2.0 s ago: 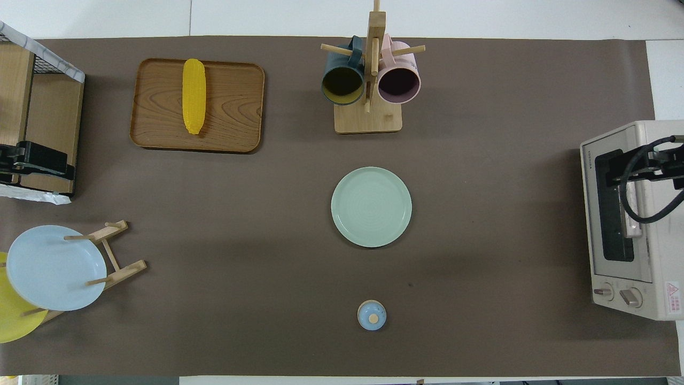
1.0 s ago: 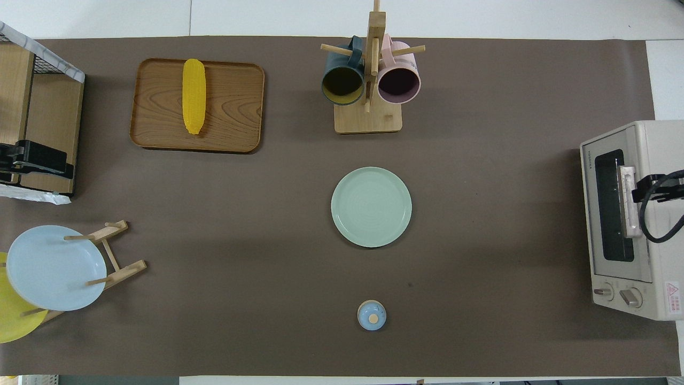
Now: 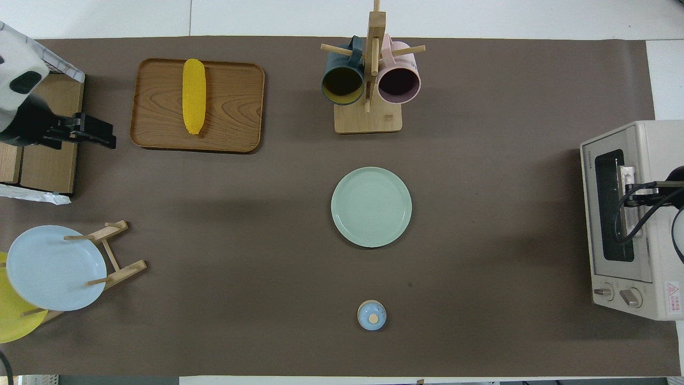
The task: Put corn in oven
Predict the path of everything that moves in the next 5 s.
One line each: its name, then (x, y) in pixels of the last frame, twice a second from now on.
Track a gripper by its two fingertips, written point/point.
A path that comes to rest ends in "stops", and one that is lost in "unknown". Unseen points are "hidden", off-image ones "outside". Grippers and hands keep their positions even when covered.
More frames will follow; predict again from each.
yellow corn cob: (193, 96) (193, 96) (193, 96) (193, 96) (192, 95) (201, 107) (285, 182) (353, 213) (364, 208) stops
oven door with glass window: (617, 204) (617, 204) (616, 204) (610, 205) (595, 206) (578, 207) (560, 209) (555, 210) stops
robot's left gripper: (110, 140)/(59, 141) (196, 107)/(155, 105) (203, 94)/(166, 90) (208, 92)/(173, 88) (203, 93)/(182, 91) (196, 96)/(172, 95) (297, 174)/(271, 174) (365, 204)/(341, 205) (375, 200)/(352, 201) (376, 194)/(338, 196) (294, 161)/(250, 166)
robot's right gripper: (629, 201)/(628, 201) (628, 202)/(628, 202) (627, 202)/(627, 202) (613, 203)/(613, 203) (580, 203)/(580, 203) (538, 202)/(537, 202) (519, 202)/(519, 202) (513, 204)/(513, 204) (502, 199)/(501, 199) (503, 188)/(472, 191) (479, 178)/(436, 181)

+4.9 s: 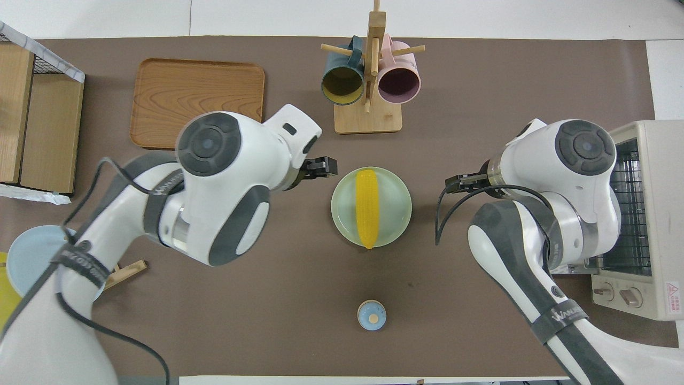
yellow corn cob: (367, 207) (367, 207) (367, 207) (368, 207) (373, 207) (419, 197) (478, 190) (566, 203) hidden hidden (605, 217)
pale green plate: (371, 206) (371, 206) (371, 206) (372, 206) (374, 206) (412, 198) (465, 192) hidden hidden hidden hidden
robot's left gripper: (331, 171)/(289, 177) (174, 139)/(125, 145) (75, 168)/(15, 176) (74, 169)/(15, 176) (79, 168)/(20, 174) (82, 161)/(23, 164) (83, 161)/(23, 162) (83, 161)/(23, 162) (78, 161)/(18, 162) stops
robot's right gripper: (496, 184)/(456, 188) (402, 180)/(357, 181) (349, 198)/(316, 199) (340, 204)/(331, 204) (340, 207)/(336, 207) (353, 201)/(352, 202) (425, 189)/(424, 189) (521, 202)/(520, 202) (555, 212)/(554, 212) (576, 212)/(575, 212) (583, 216)/(567, 218)

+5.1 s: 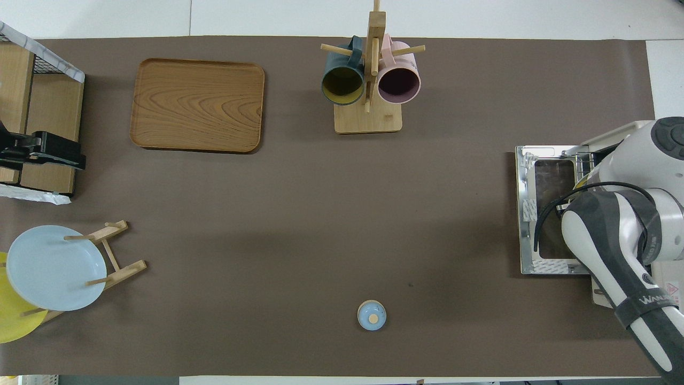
pale green plate: hidden hidden hidden (613, 211) (613, 211) (613, 211) hidden (644, 211) stops
oven door with glass window: (554, 210) (554, 210) (554, 210) (554, 210) (554, 210) (558, 209) (582, 206) (617, 204) stops
robot's right gripper: (582, 215)/(566, 217) (563, 206)/(542, 210) (504, 223)/(503, 223) (501, 230)/(501, 230) (512, 229)/(512, 229) (516, 229)/(516, 229) (562, 220)/(562, 220) (636, 219)/(635, 219) (638, 215)/(638, 215) (681, 207)/(657, 211) outside/(642, 214)

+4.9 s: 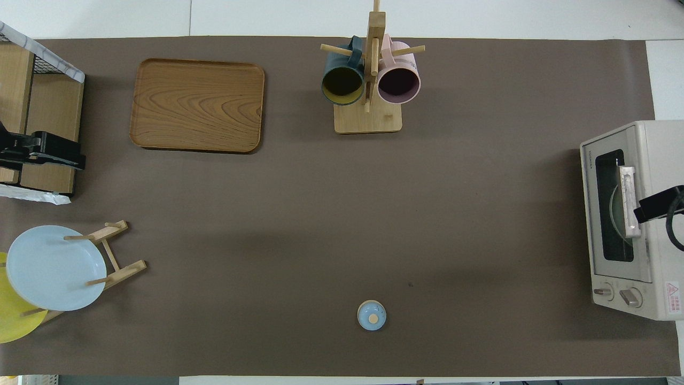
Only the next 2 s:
robot's right gripper: outside/(644, 215) outside/(638, 211) outside/(630, 204) stops

